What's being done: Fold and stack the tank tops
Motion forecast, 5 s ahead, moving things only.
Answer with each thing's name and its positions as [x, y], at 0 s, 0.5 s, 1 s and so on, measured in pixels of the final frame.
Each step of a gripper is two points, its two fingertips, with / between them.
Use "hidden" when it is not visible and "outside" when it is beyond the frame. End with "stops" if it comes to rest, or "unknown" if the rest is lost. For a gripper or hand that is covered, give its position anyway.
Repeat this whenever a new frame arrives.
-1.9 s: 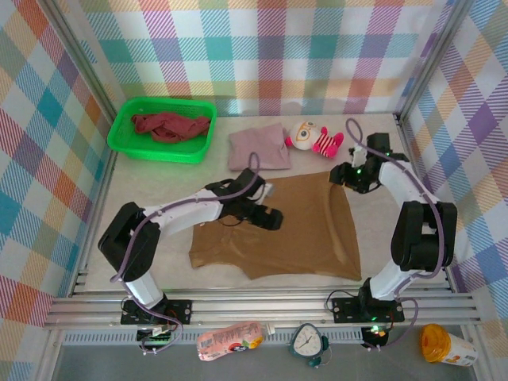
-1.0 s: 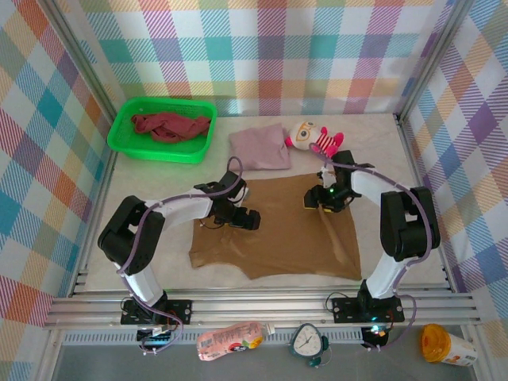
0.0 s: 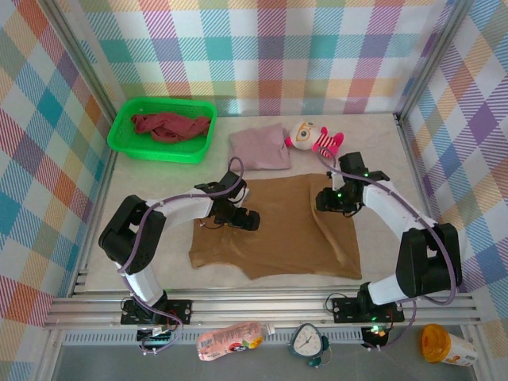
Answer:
brown tank top: [278, 226] [278, 226] [278, 226] [279, 226] [279, 225] [277, 227] [276, 227] [271, 225] stops
robot's left gripper: [232, 221]/[254, 225] [232, 221]/[254, 225] [232, 221]/[254, 226] [231, 221]/[253, 226] [231, 221]/[253, 227] [228, 223]/[251, 229] [228, 223]/[250, 229] [223, 220]/[245, 226] [218, 213]/[242, 219] [219, 183]/[240, 185] [232, 178]/[245, 178]
robot's right gripper: [319, 206]/[331, 207] [317, 214]/[326, 215] [319, 214]/[320, 214] [342, 212]/[342, 212] [353, 209]/[354, 209] [342, 189]/[350, 190] [327, 181]/[335, 183] [332, 174]/[333, 174] [326, 173]/[332, 175] [315, 174]/[324, 176] [320, 169]/[330, 171]

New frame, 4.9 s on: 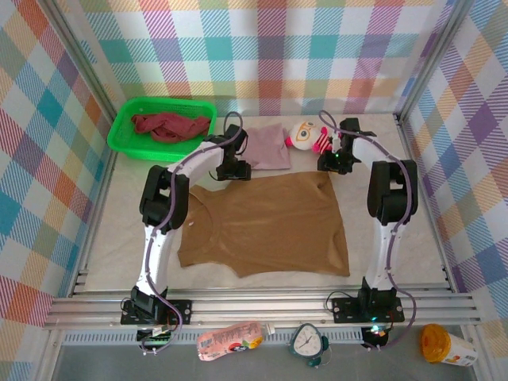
robot's left gripper: [229, 178]/[244, 178] [235, 178]/[242, 178] [241, 174]/[241, 174] [241, 168]/[241, 168] [241, 172]/[241, 172] [241, 191]/[241, 191] [243, 177]/[243, 177] [241, 174]/[241, 174] [243, 181]/[244, 181] [242, 194]/[243, 194] [240, 201]/[240, 201]
robot's right gripper: [321, 169]/[330, 171] [319, 170]/[328, 171] [323, 172]/[324, 172] [325, 163]/[326, 163] [328, 165]/[328, 166] [330, 188]/[330, 188] [334, 168]/[334, 168] [332, 166]/[332, 166] [330, 171]/[330, 171] [332, 186]/[332, 186] [336, 204]/[337, 204]

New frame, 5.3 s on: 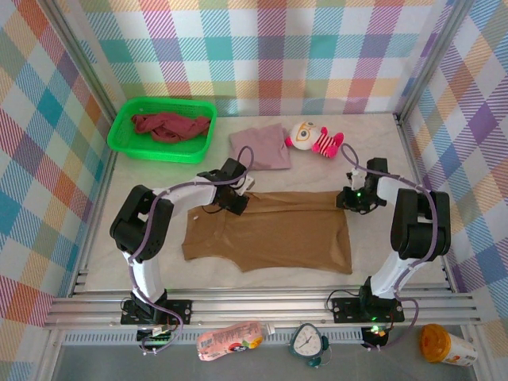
brown tank top: [269, 229] [269, 229] [268, 229] [268, 229] [268, 229] [268, 229] [266, 224] [262, 219] [260, 219] [252, 220] [243, 221]
robot's left gripper: [240, 206]/[242, 207] [225, 199]/[234, 201] [199, 178]/[212, 176] [197, 183]/[207, 182] [197, 195]/[198, 195] [195, 204]/[195, 204] [188, 196]/[188, 196] [180, 190]/[190, 192] [197, 225]/[211, 223] [185, 237]/[197, 234] [189, 241]/[202, 238]
robot's right gripper: [337, 205]/[340, 206] [337, 190]/[346, 192] [317, 201]/[326, 205] [317, 203]/[326, 208] [317, 203]/[326, 208] [318, 204]/[327, 209] [320, 198]/[329, 203] [315, 191]/[325, 193] [309, 231]/[319, 222] [320, 267]/[324, 253] [313, 278]/[313, 266]

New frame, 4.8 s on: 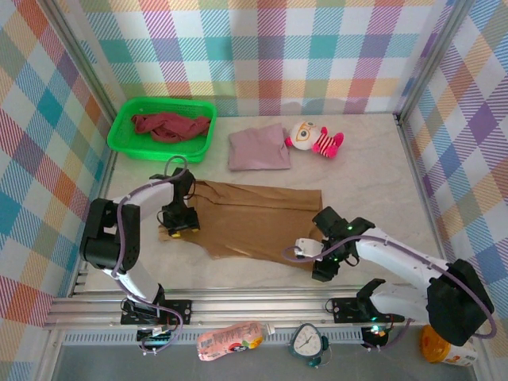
robot's left gripper: [180, 234]/[193, 231] [201, 258]/[214, 253] [216, 258]/[218, 257] [217, 252]/[217, 252] [218, 238]/[219, 237] [217, 230]/[218, 230] [215, 226]/[224, 224] [187, 236]/[201, 231] [165, 254]/[178, 247] [160, 236]/[173, 231] [162, 232]/[175, 228]
robot's right gripper: [315, 275]/[316, 262] [313, 274]/[313, 268] [314, 271]/[315, 269] [317, 267]/[317, 266] [316, 245]/[316, 245] [315, 235]/[316, 235] [317, 231]/[317, 230] [325, 231]/[329, 225] [324, 225]/[331, 217] [319, 234]/[327, 225] [316, 235]/[323, 226]

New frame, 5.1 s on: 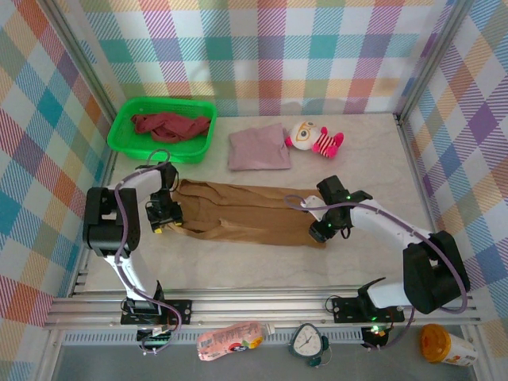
robot's left gripper: [161, 231]/[175, 227] [156, 219]/[175, 214] [196, 204]/[215, 199] [281, 220]/[298, 221] [320, 237]/[332, 243] [315, 241]/[321, 246] [323, 248]/[324, 248] [345, 242]/[345, 242] [299, 229]/[299, 229] [267, 237]/[267, 237] [258, 240]/[258, 240]
robot's right gripper: [315, 235]/[323, 226] [316, 217]/[329, 213] [318, 190]/[330, 191] [315, 193]/[325, 194] [314, 196]/[319, 196] [316, 198]/[317, 199] [325, 195]/[325, 195] [340, 190]/[340, 190] [303, 188]/[304, 188] [277, 189]/[278, 189] [271, 189]/[271, 189]

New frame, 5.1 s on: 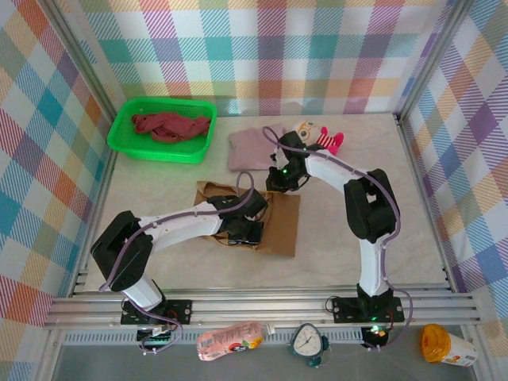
brown tank top: [248, 218] [240, 220] [240, 220] [240, 219] [240, 219] [239, 219] [257, 219] [291, 226] [296, 232] [282, 237] [268, 244]
robot's left gripper: [255, 241]/[255, 241] [244, 243]/[244, 243] [233, 239]/[238, 240] [224, 233]/[238, 235] [273, 243]/[288, 247] [273, 248]/[280, 251] [287, 250]/[287, 250] [337, 238]/[337, 238] [319, 236]/[319, 236] [286, 249]/[286, 249] [249, 263]/[253, 263]
robot's right gripper: [268, 191]/[268, 191] [259, 193]/[259, 193] [250, 189]/[254, 191] [253, 182]/[261, 184] [288, 194]/[298, 196] [284, 200]/[290, 202] [296, 195]/[297, 195] [341, 192]/[341, 192] [325, 185]/[325, 186] [290, 191]/[290, 191] [257, 205]/[257, 205]

